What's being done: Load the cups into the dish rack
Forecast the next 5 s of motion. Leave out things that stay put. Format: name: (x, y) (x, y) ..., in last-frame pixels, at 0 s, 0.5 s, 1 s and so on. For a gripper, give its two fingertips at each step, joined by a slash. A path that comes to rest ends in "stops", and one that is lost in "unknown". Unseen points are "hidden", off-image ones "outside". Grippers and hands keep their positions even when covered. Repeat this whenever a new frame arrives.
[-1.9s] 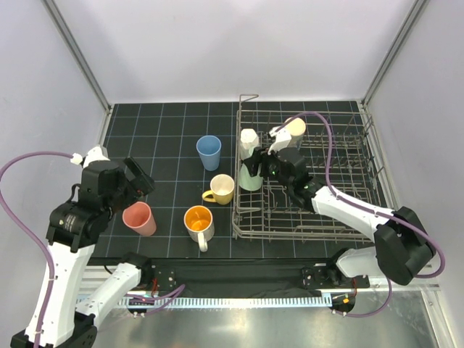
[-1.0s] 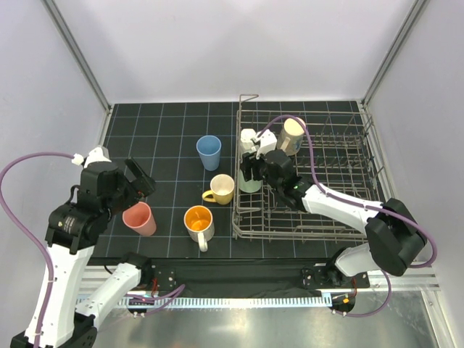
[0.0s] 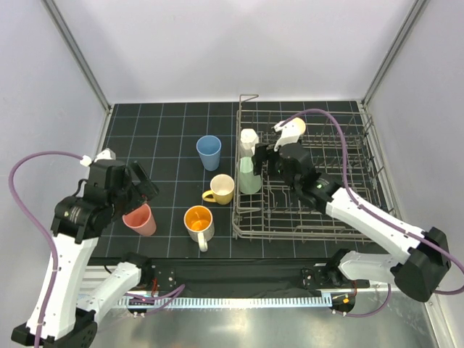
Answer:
pink cup: (140, 219) (140, 219) (140, 219) (140, 219) (140, 219) (139, 222) (139, 215) (156, 177) (190, 130) (195, 128) (197, 131)
robot's left gripper: (131, 205)/(156, 189) (134, 212)/(158, 195) (133, 217)/(157, 199) (134, 217)/(156, 198) (138, 219)/(157, 203) (142, 220)/(153, 212) (147, 214)/(147, 214) (160, 167)/(160, 167) (178, 134)/(178, 134) (180, 134)/(180, 134) (183, 135)/(183, 135)
robot's right gripper: (254, 157)/(279, 153) (273, 151)/(302, 148) (284, 160)/(314, 159) (277, 167)/(306, 167) (291, 170)/(321, 172) (288, 170)/(318, 171) (276, 168)/(306, 167) (250, 165)/(274, 163) (221, 147)/(232, 148) (217, 123)/(223, 130) (213, 116)/(217, 124)

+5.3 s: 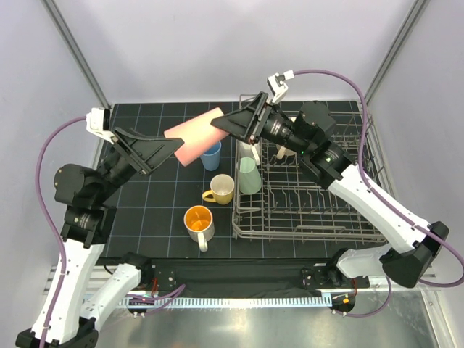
pink cup: (197, 136) (259, 146) (268, 178) (255, 196) (252, 200) (250, 201) stops
robot's left gripper: (183, 138)/(182, 138) (173, 157)/(184, 150) (176, 162)/(188, 153) (177, 168)/(188, 158) (177, 169)/(188, 159) (177, 170)/(189, 159) (181, 169)/(191, 159) (184, 172)/(194, 162) (187, 176)/(197, 166) (188, 171)/(201, 163) (197, 176)/(212, 171)
robot's right gripper: (213, 121)/(218, 125) (267, 141)/(282, 136) (270, 173)/(286, 167) (256, 191)/(270, 181) (251, 196)/(264, 185) (250, 198)/(263, 187) (249, 198)/(263, 187) (250, 199)/(267, 187) (260, 179)/(282, 170) (278, 190)/(307, 184) (296, 196)/(324, 193)

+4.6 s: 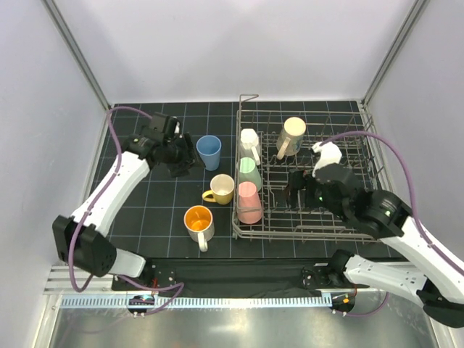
yellow mug: (220, 189) (220, 189) (220, 189) (220, 188) (205, 175) (202, 155) (208, 140) (202, 134) (202, 136) (198, 132) (211, 127)
robot's left gripper: (190, 173)/(204, 166) (200, 175)/(214, 170) (208, 185)/(221, 183) (212, 188)/(217, 188) (198, 178)/(198, 178) (195, 150)/(195, 150) (205, 141)/(205, 140) (203, 136)/(203, 135) (206, 139)/(205, 139) (203, 135)/(203, 135) (209, 146)/(200, 133)
robot's right gripper: (284, 191)/(313, 186) (297, 198)/(326, 196) (306, 200)/(334, 201) (306, 205)/(334, 206) (289, 195)/(317, 192) (238, 193)/(255, 177) (214, 183)/(228, 169) (201, 173)/(210, 164) (196, 168)/(201, 161) (193, 156)/(194, 154) (193, 161)/(193, 160)

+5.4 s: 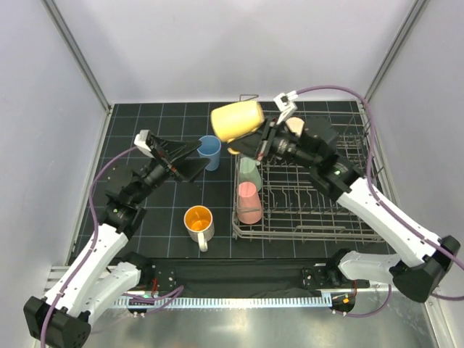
yellow mug: (237, 123) (311, 124) (331, 130) (329, 133) (325, 136) (320, 141) stops
robot's left gripper: (207, 157)/(200, 142) (195, 142)/(198, 128) (168, 149)/(184, 145) (157, 153)/(178, 150) (155, 153)/(178, 150) (153, 158)/(177, 154) (155, 165)/(178, 159) (168, 171)/(186, 161) (175, 185)/(192, 173) (168, 228)/(187, 218) (173, 233)/(191, 223)
robot's right gripper: (230, 143)/(232, 143) (306, 142)/(309, 142) (328, 145)/(331, 145) (326, 144)/(329, 144) (322, 146)/(325, 146) (317, 151)/(320, 151) (313, 152)/(327, 154) (319, 147)/(339, 151) (316, 170)/(338, 175) (311, 174)/(332, 179) (312, 172)/(332, 177)

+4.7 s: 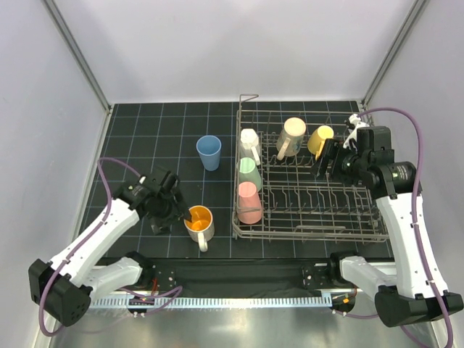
floral mug with orange interior: (199, 226) (199, 226) (196, 217) (202, 185) (205, 164) (205, 153) (205, 141) (205, 139) (212, 137) (266, 125) (331, 124)
robot's left gripper: (171, 231)/(189, 221) (178, 231)/(193, 223) (186, 224)/(187, 223) (189, 185)/(190, 184) (194, 160)/(194, 160) (201, 148)/(202, 148) (198, 142)/(198, 142) (196, 144)/(196, 143) (185, 161)/(192, 151) (177, 167)/(190, 157) (171, 169)/(192, 165)
robot's right gripper: (312, 171)/(332, 175) (311, 175)/(331, 179) (309, 170)/(329, 175) (281, 165)/(297, 169) (238, 176)/(247, 176) (216, 167)/(221, 170) (207, 157)/(206, 161) (204, 158)/(204, 159) (212, 156)/(214, 157) (255, 145)/(259, 146) (333, 135)/(338, 136)

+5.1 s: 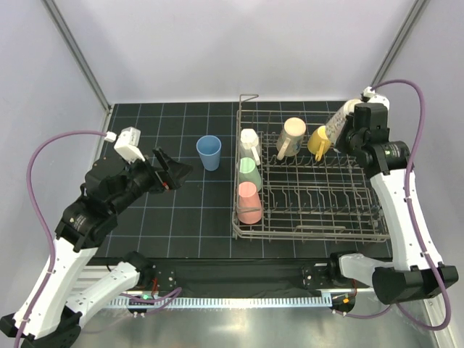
floral mug with orange interior: (345, 124) (350, 140) (349, 151) (346, 152) stops
robot's left gripper: (170, 170)/(192, 166) (158, 167)/(184, 168) (158, 163)/(185, 165) (156, 163)/(183, 164) (157, 170)/(183, 168) (161, 175)/(184, 170) (162, 178)/(185, 172) (164, 179)/(187, 173) stops
robot's right gripper: (340, 140)/(345, 142) (347, 158)/(352, 159) (343, 166)/(347, 167) (339, 168)/(344, 170) (335, 170)/(341, 173) (330, 170)/(343, 175) (333, 170)/(348, 176) (340, 173)/(343, 174) (339, 171)/(343, 172) (335, 169)/(343, 172) (327, 169)/(347, 176)

